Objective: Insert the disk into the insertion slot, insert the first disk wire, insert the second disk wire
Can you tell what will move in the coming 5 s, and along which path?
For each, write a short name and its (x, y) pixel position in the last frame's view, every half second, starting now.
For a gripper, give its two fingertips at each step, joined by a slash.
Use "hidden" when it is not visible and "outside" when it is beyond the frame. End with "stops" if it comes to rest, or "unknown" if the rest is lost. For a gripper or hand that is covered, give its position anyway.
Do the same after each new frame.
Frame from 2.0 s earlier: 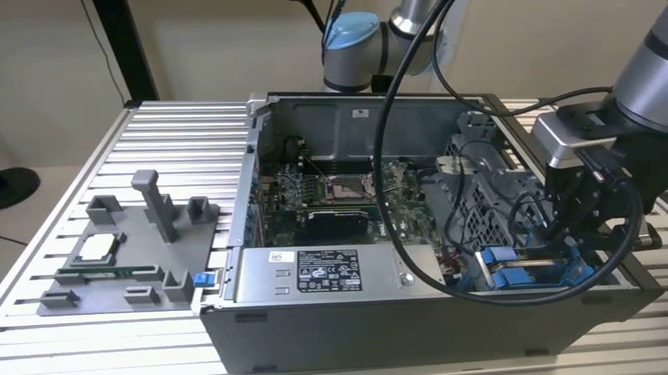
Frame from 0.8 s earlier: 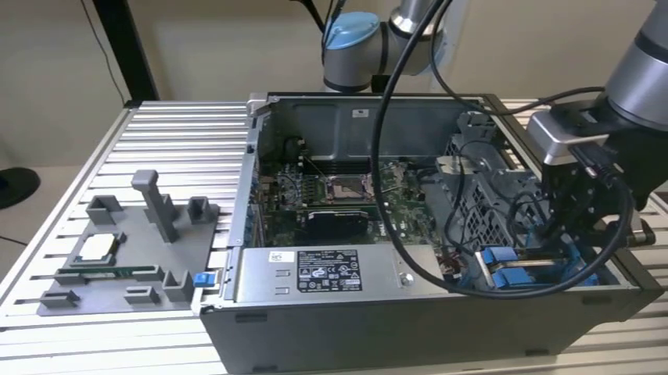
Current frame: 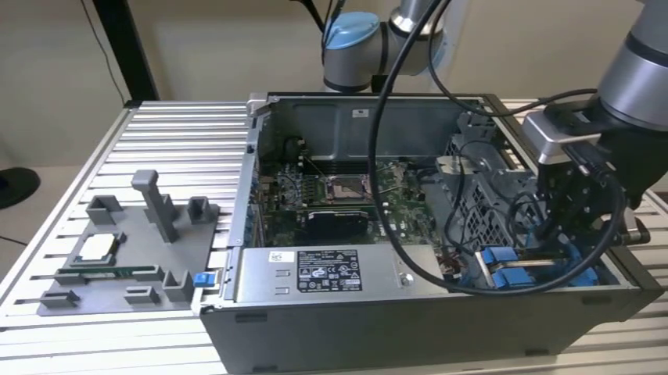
gripper: (550, 239)/(550, 239) (549, 240)/(549, 240) (549, 241)/(549, 241) (549, 241)/(549, 241) (549, 241)/(549, 241) (548, 243)/(548, 243) (546, 246)/(546, 246) (544, 248)/(544, 248) (531, 214)/(569, 274) (536, 206)/(576, 266) (544, 194)/(587, 255)

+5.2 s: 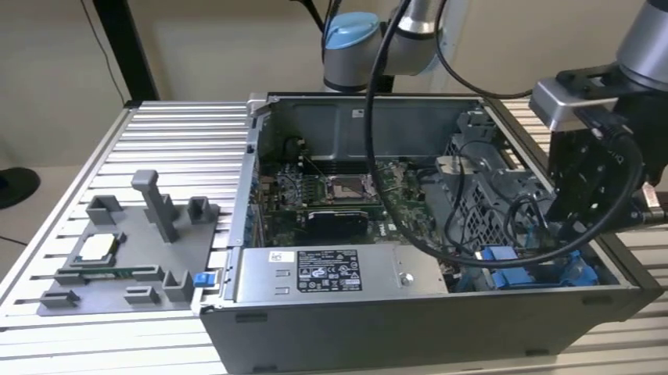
gripper: (547, 190)/(591, 250) (550, 185)/(596, 246) (550, 185)/(596, 245) (554, 185)/(601, 245) (566, 184)/(614, 244) (579, 183)/(629, 242) (585, 182)/(636, 242) (584, 182)/(634, 242) (575, 183)/(624, 243) (574, 183)/(623, 243) (569, 183)/(617, 243)

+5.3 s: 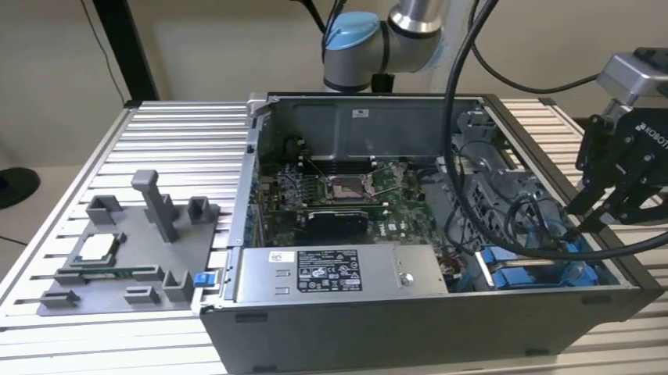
gripper: (568, 182)/(615, 243) (564, 182)/(610, 243) (562, 177)/(605, 239) (564, 171)/(604, 234) (572, 171)/(611, 234) (575, 171)/(613, 235) (574, 173)/(611, 237) (574, 173)/(611, 237) (580, 178)/(617, 245) (582, 185)/(620, 254) (576, 187)/(612, 256)

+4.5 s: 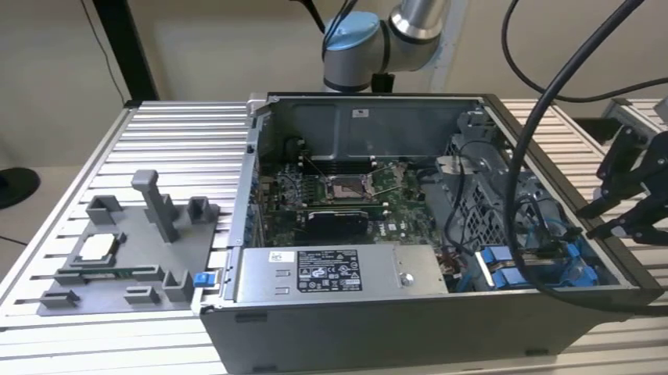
blue disk cable with black connector: (549, 228) (549, 228) (549, 228) (549, 228) (549, 228) (548, 228) (547, 227) (546, 225) (545, 224) (543, 222) (539, 219)
gripper: (582, 185)/(620, 254) (576, 187)/(612, 256) (570, 189)/(604, 258) (567, 190)/(600, 258) (567, 190)/(599, 258) (572, 227)/(572, 227) (572, 227)/(572, 227) (573, 225)/(573, 225) (569, 222)/(569, 222) (568, 214)/(568, 214) (568, 206)/(568, 206)

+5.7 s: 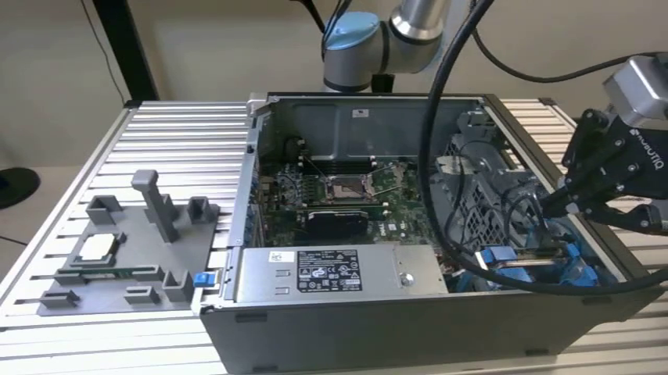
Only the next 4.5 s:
blue disk cable with black connector: (532, 216) (527, 217) (522, 218) (517, 219) (511, 220) (510, 221) (512, 222) stops
gripper: (550, 207)/(550, 207) (536, 208)/(536, 208) (525, 209)/(525, 209) (520, 212)/(520, 212) (519, 220)/(519, 220) (518, 227)/(518, 227) (518, 227)/(518, 227) (521, 229)/(521, 229) (527, 230)/(527, 230) (532, 232)/(532, 232)

